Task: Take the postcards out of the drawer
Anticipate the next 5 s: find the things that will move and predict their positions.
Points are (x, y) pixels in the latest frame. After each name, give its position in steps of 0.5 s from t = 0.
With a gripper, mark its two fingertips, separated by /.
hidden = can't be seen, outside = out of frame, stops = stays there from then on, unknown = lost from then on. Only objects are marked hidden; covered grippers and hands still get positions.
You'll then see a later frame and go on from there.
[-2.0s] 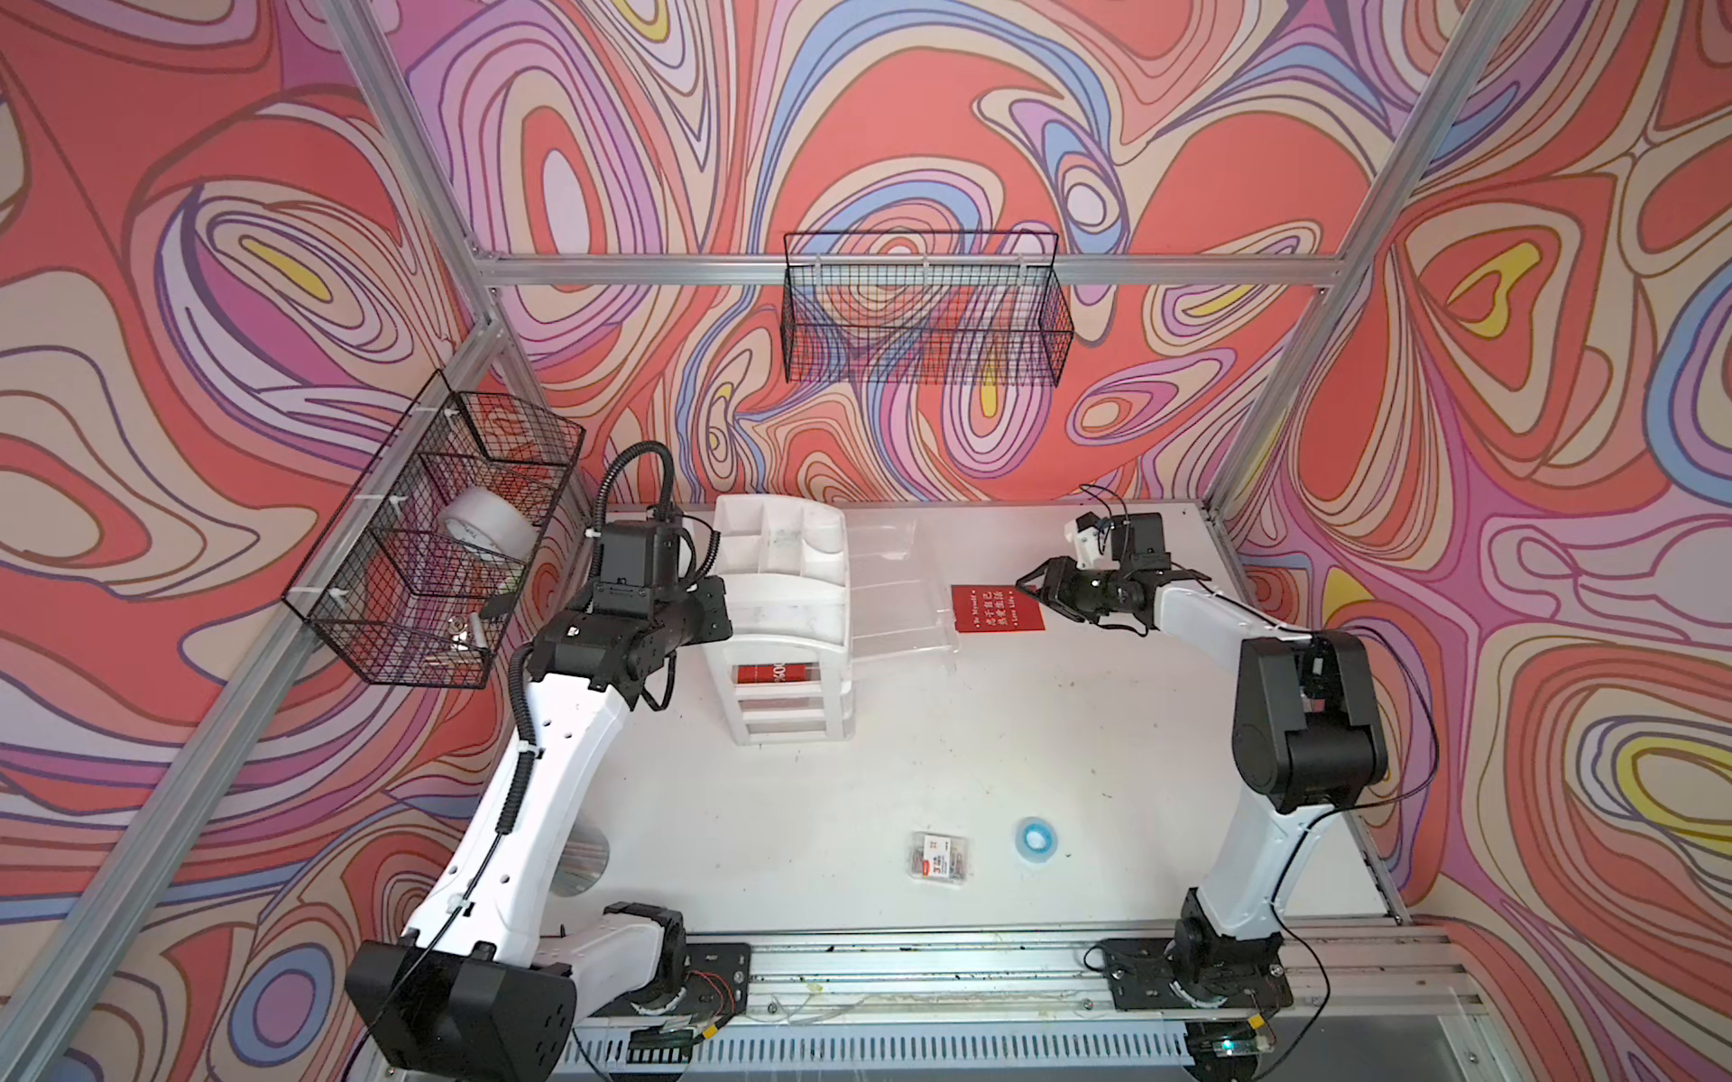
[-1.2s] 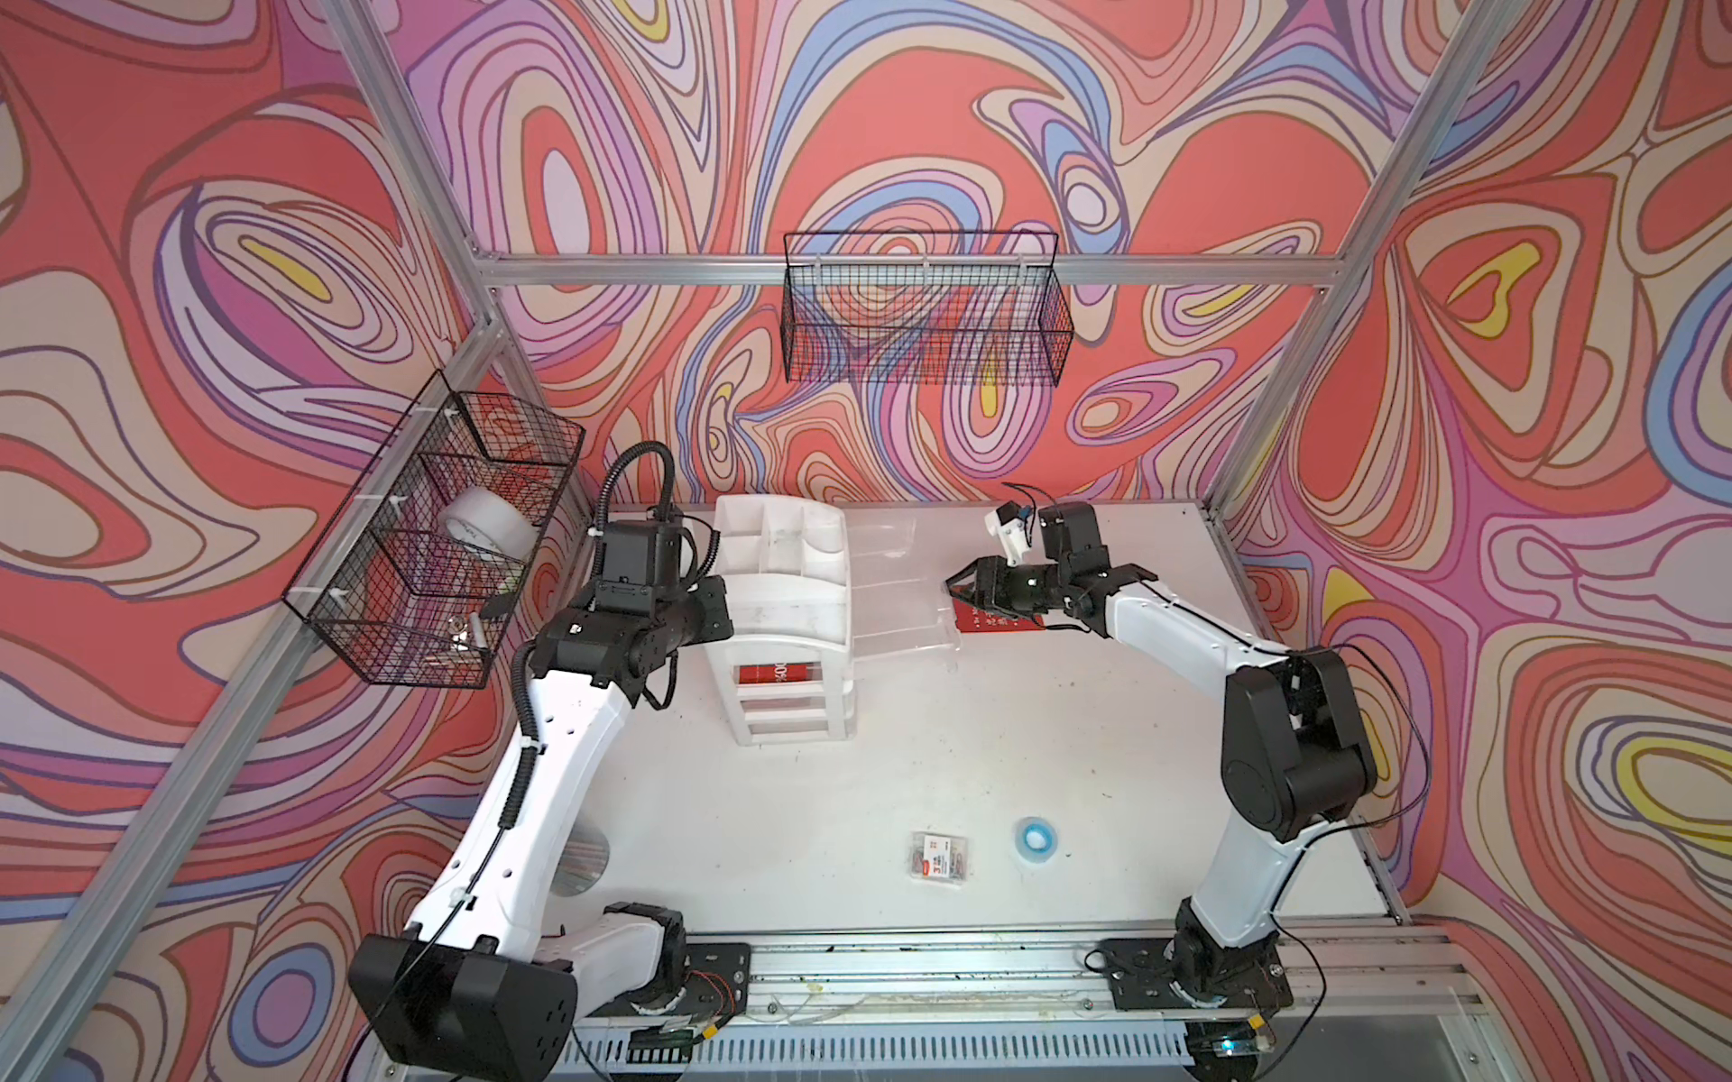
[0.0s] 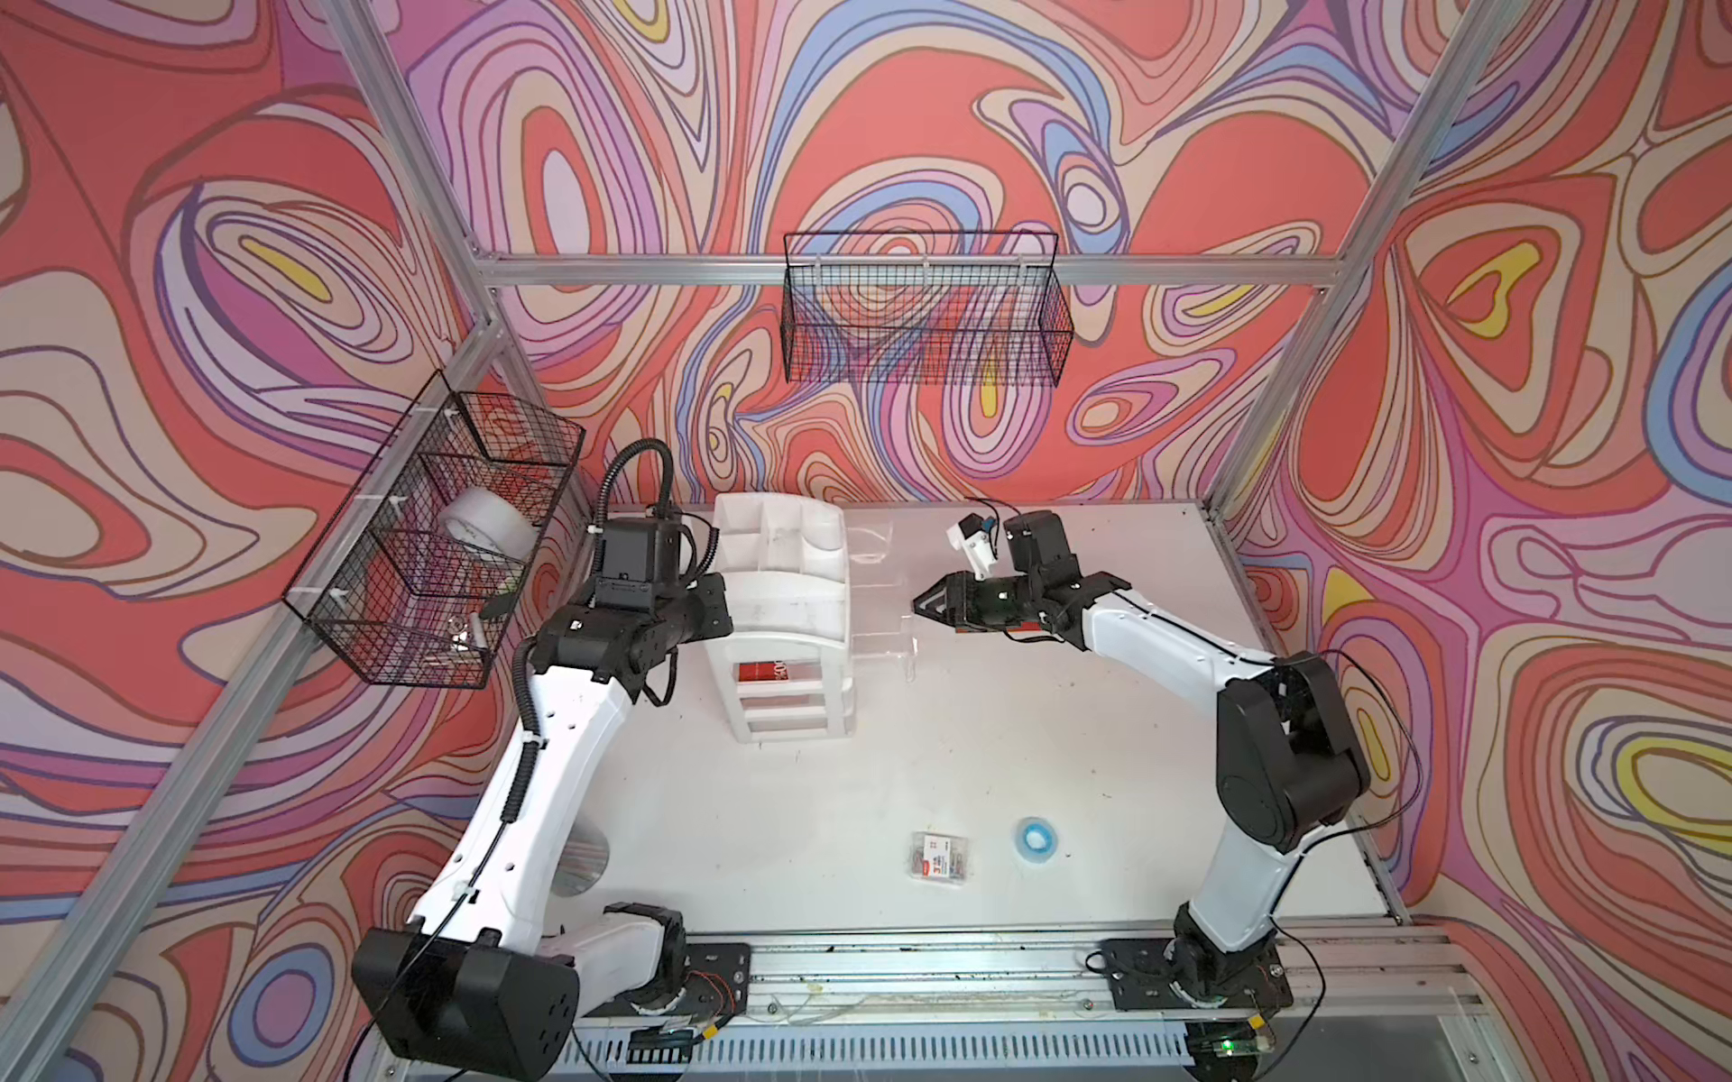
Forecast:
robot's right gripper: (911, 607)/(925, 610) (873, 611)/(886, 613) (845, 622)/(858, 624) (855, 631)/(869, 635) (864, 617)/(878, 626) (856, 618)/(870, 630) (851, 609)/(862, 623) (847, 608)/(857, 623) stops

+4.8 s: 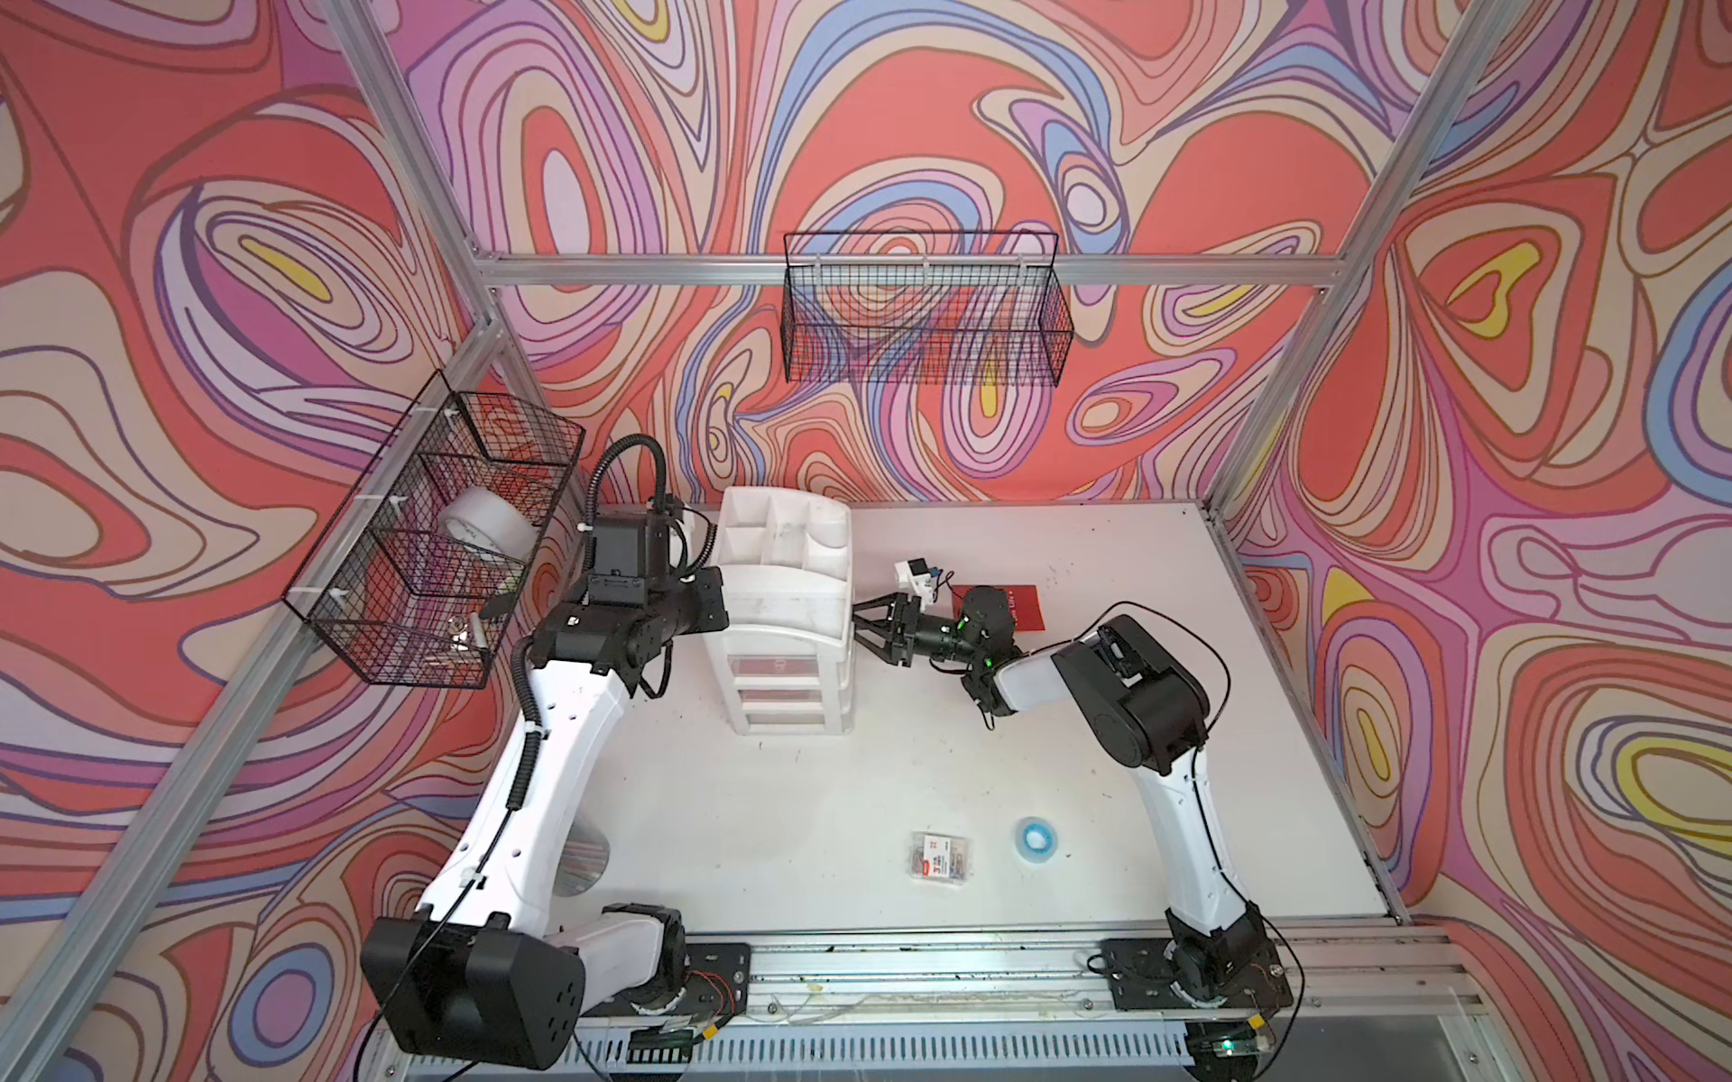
clear plastic drawer: (793, 622) (801, 622) (811, 622) (832, 622) (834, 622) (834, 622) (839, 623) (856, 624) (871, 625) (885, 623) (892, 622)
robot's right gripper: (844, 611)/(845, 629) (857, 610)/(856, 629) (873, 607)/(869, 626) (889, 610)/(885, 628) (886, 616)/(888, 629) (886, 619)/(889, 630) (889, 625)/(892, 636) (905, 625)/(908, 636) (920, 627)/(923, 637) (932, 626)/(937, 636) (936, 621)/(941, 632)

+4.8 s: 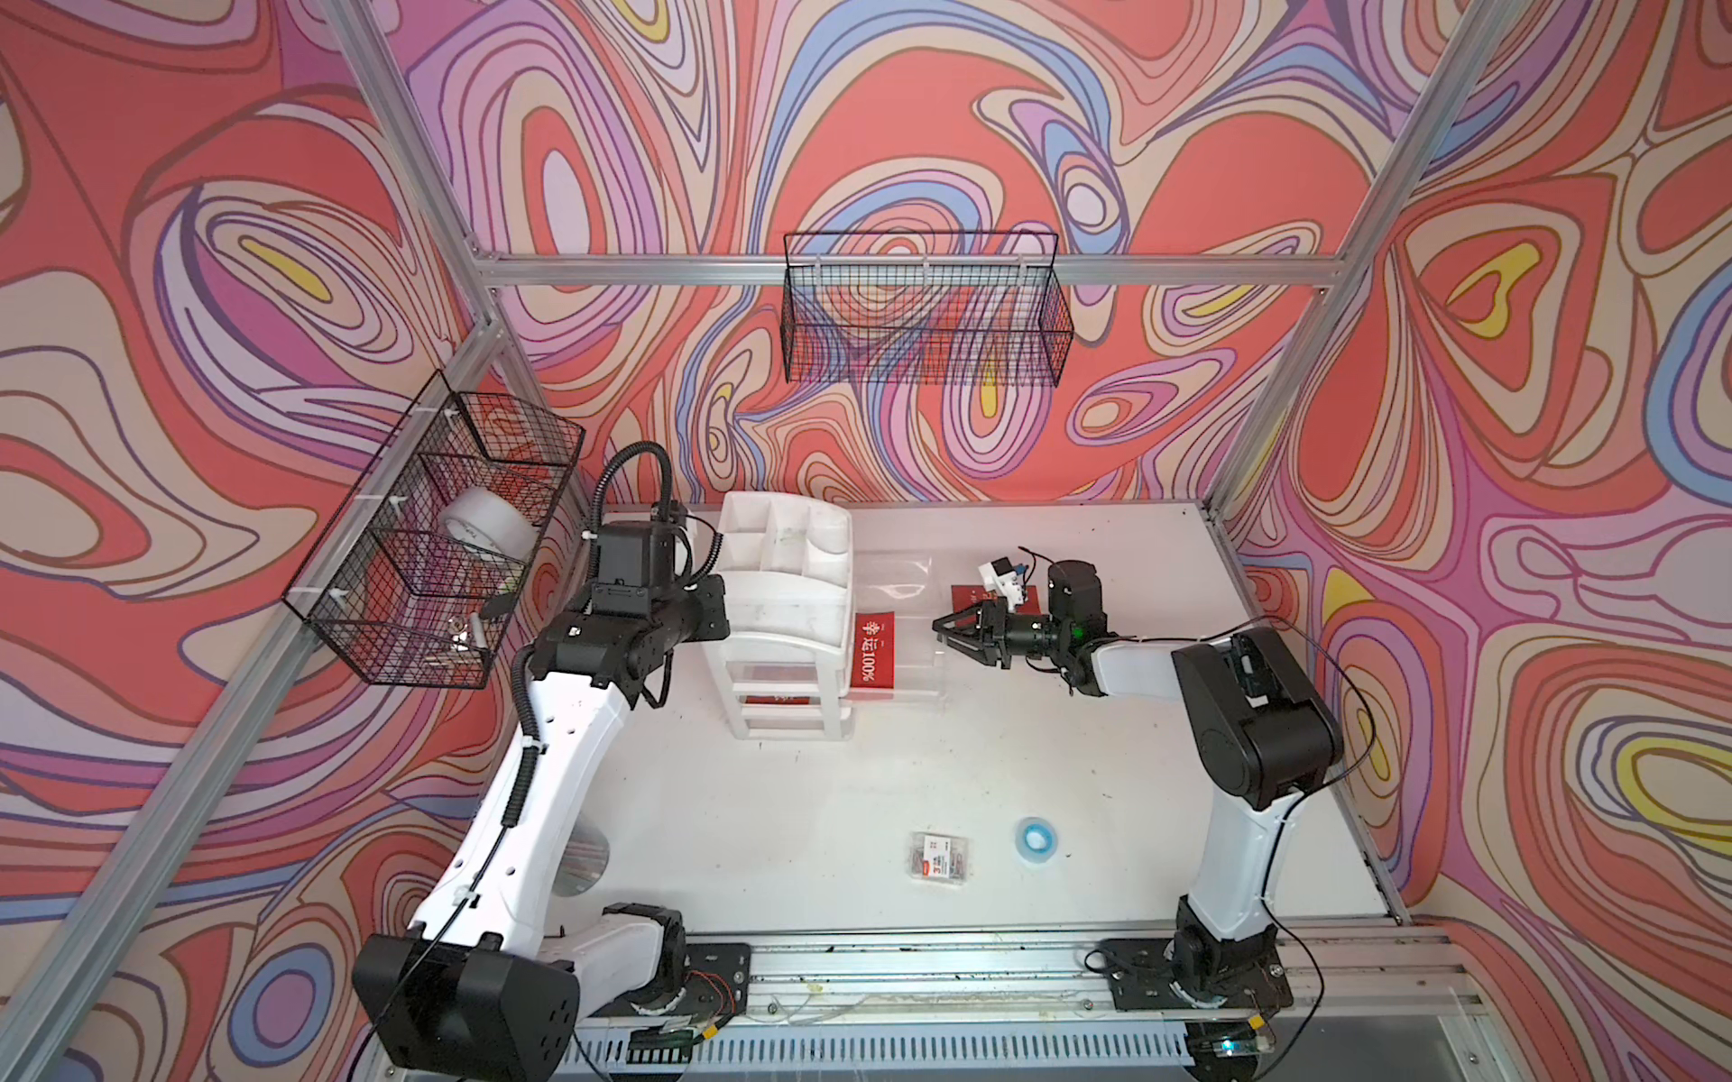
robot's right gripper: (936, 625)/(940, 635) (944, 613)/(950, 626) (949, 580)/(961, 591) (897, 586)/(923, 591) (871, 621)/(901, 624) (862, 629)/(895, 632) (855, 631)/(887, 634) (854, 629)/(882, 633) (853, 636)/(876, 638) stops

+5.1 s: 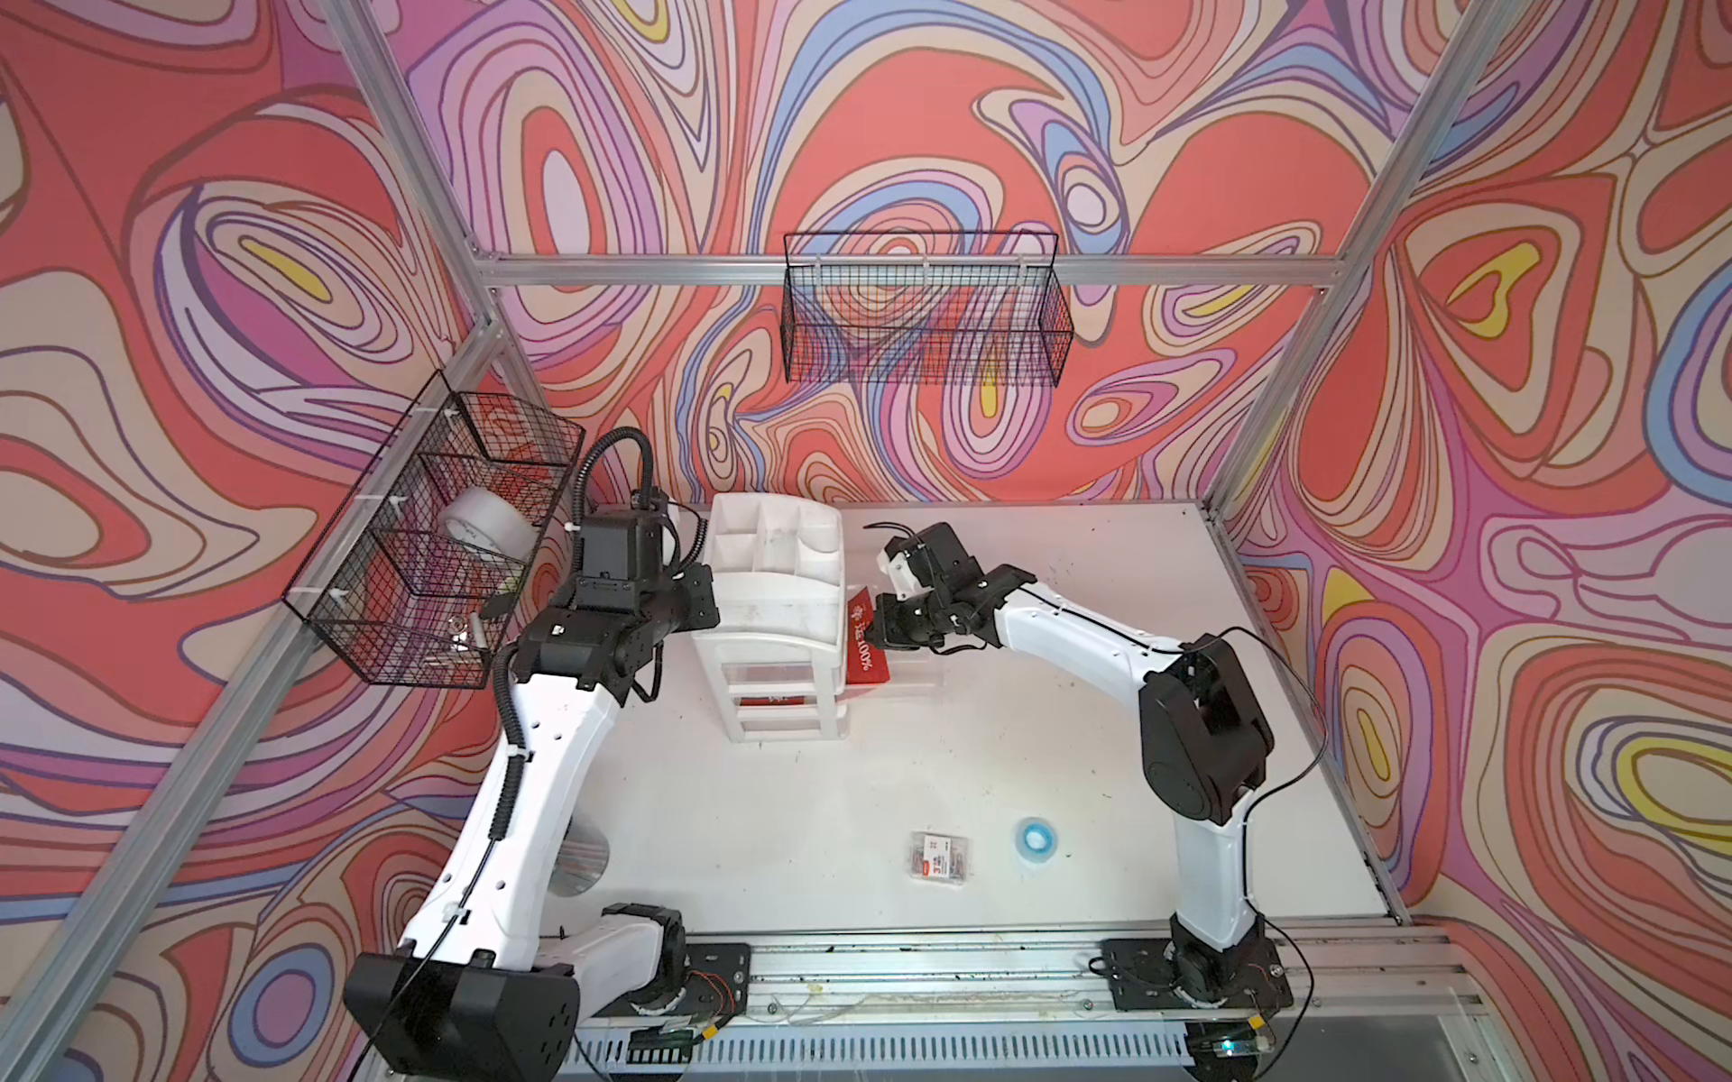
red postcard with large white lettering: (855, 641) (903, 590) (932, 580) (936, 628) (934, 638) (934, 641) (934, 643) (931, 638) (921, 624) (915, 584) (928, 549)
robot's left gripper: (688, 583)/(707, 580) (686, 577)/(705, 574) (736, 580)/(755, 582) (841, 603)/(858, 612) (872, 601)/(889, 613) (890, 607)/(905, 619) (900, 615)/(904, 618) (902, 617)/(902, 617) (897, 612)/(897, 612) (888, 571)/(888, 571) (902, 540)/(902, 540)
robot's right gripper: (867, 634)/(868, 634) (917, 562)/(918, 562) (943, 575)/(944, 574) (943, 617)/(943, 616) (941, 627)/(941, 626) (939, 628)/(939, 627) (941, 632)/(941, 632) (940, 633)/(939, 631) (951, 595)/(953, 581) (971, 566)/(979, 559) (970, 539)/(978, 536)

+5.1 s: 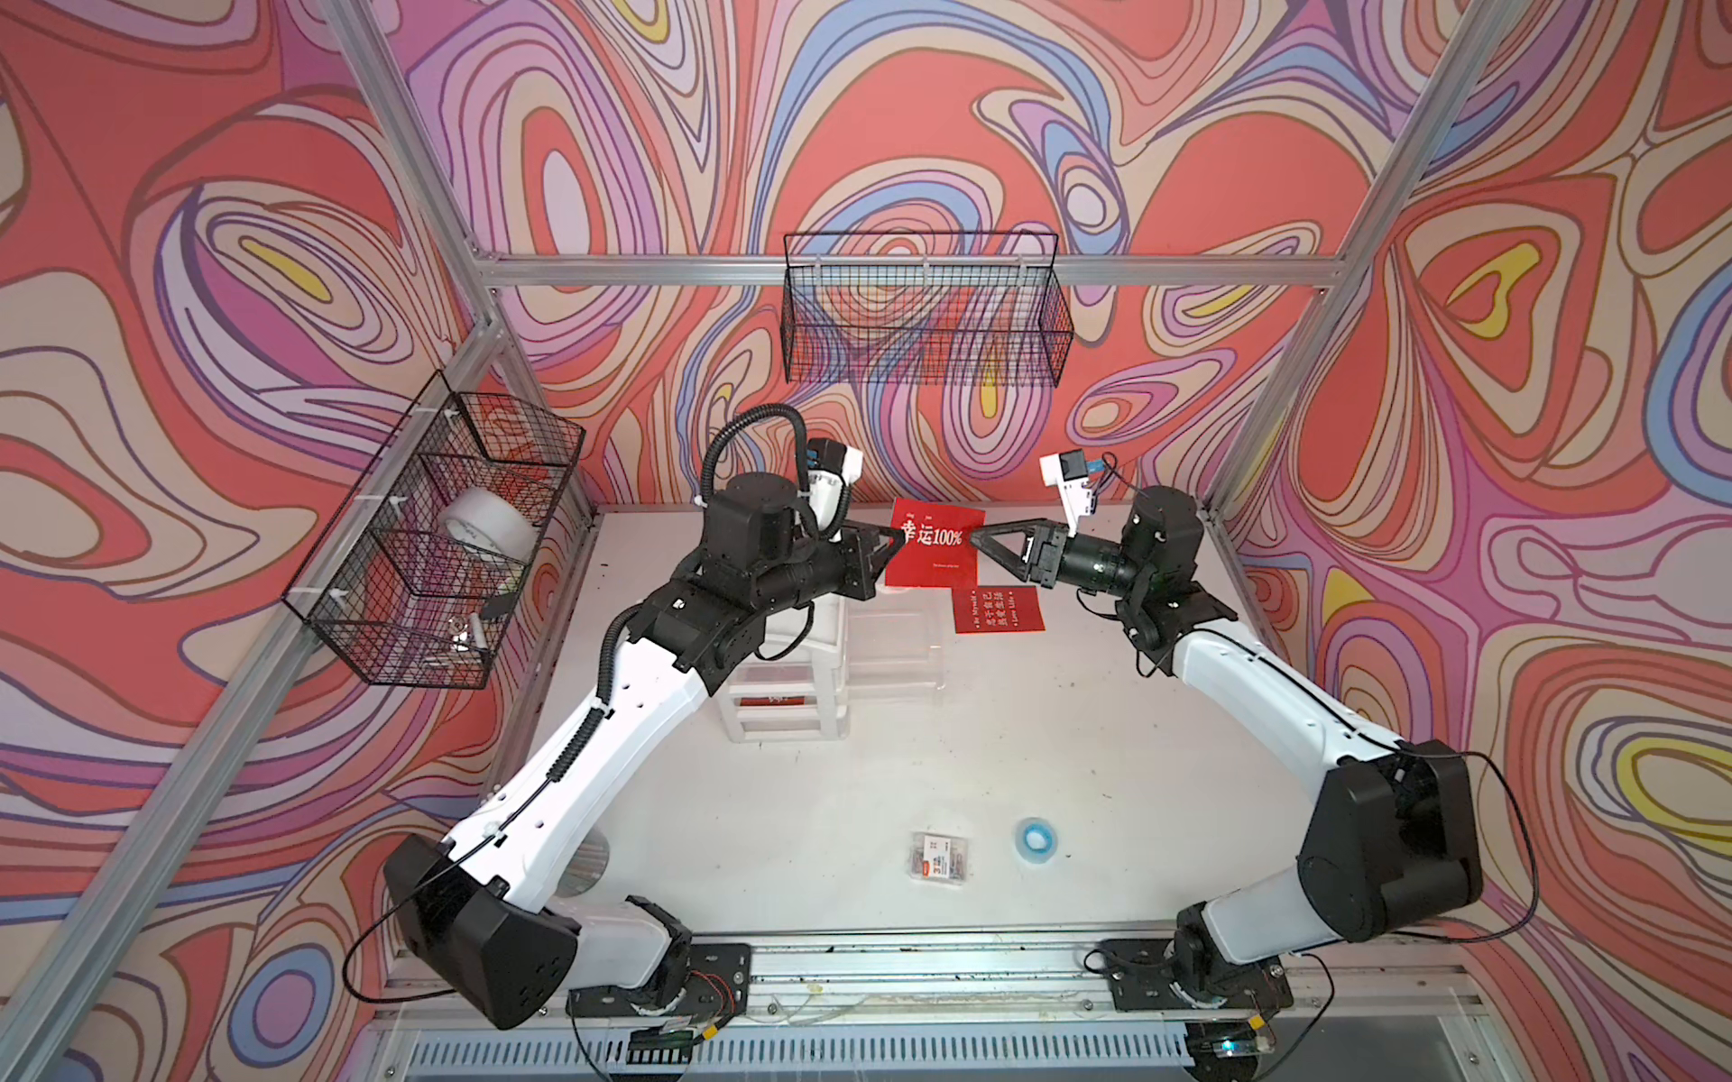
red postcard with large white lettering: (931, 544) (934, 538) (939, 536) (936, 536) (1008, 542) (1028, 588) (1016, 648) (1009, 663) stops
robot's left gripper: (903, 536)/(903, 536) (904, 533)/(904, 533) (902, 530)/(902, 530) (877, 540)/(891, 541) (830, 547)/(848, 547) (751, 552)/(773, 550) (749, 567)/(771, 565) stops
robot's right gripper: (971, 535)/(978, 533) (967, 537)/(972, 535) (968, 536)/(969, 535) (976, 534)/(976, 534) (1042, 537)/(1042, 537) (1057, 597)/(1057, 598) (1045, 646)/(1045, 646) (1038, 657)/(1041, 660) stops

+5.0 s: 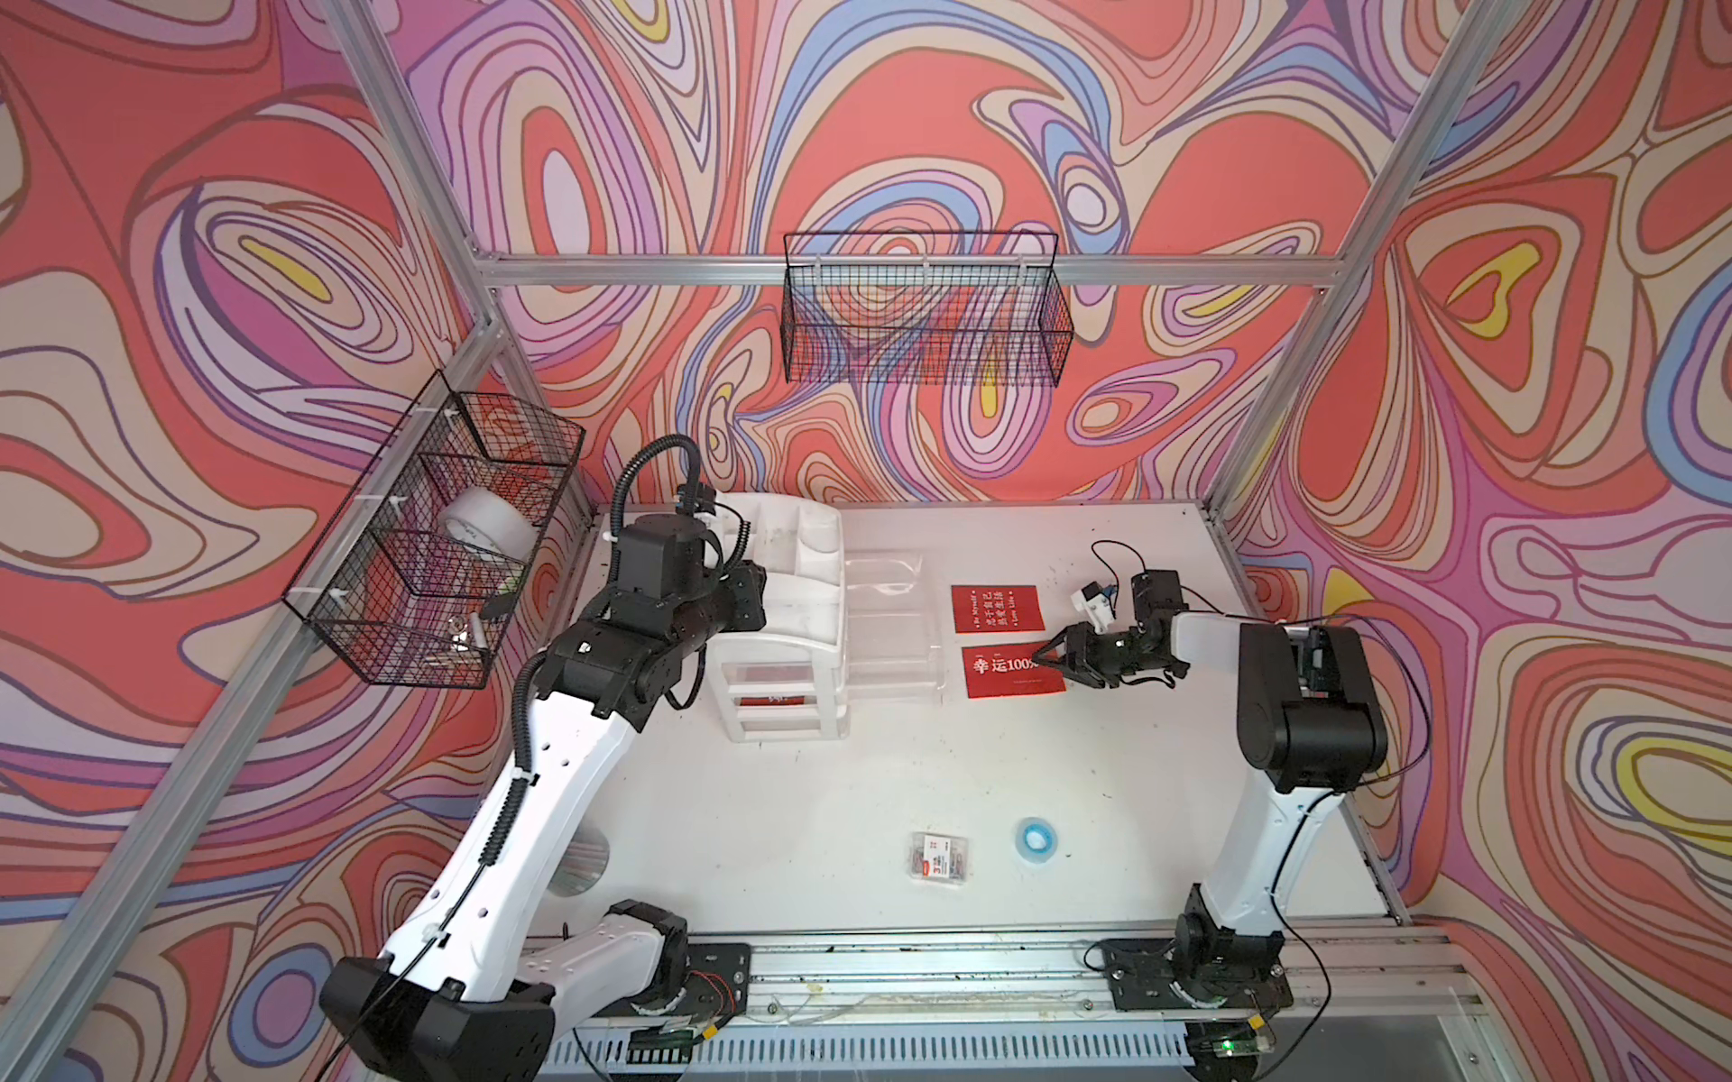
robot's left gripper: (741, 573)/(764, 571) (739, 575)/(762, 573) (738, 576)/(762, 574) (736, 580)/(760, 578) (736, 581)/(760, 579) (724, 584)/(749, 582) (695, 589)/(718, 586) (693, 598)/(710, 596) stops
robot's right gripper: (1033, 658)/(1048, 669) (1031, 656)/(1050, 667) (1026, 659)/(1050, 668) (1026, 655)/(1056, 661) (1017, 657)/(1053, 661) (1016, 651)/(1051, 654) (1005, 633)/(1034, 638) (990, 628)/(1014, 634) (964, 633)/(986, 637) (940, 634)/(962, 637) (924, 637)/(947, 639)

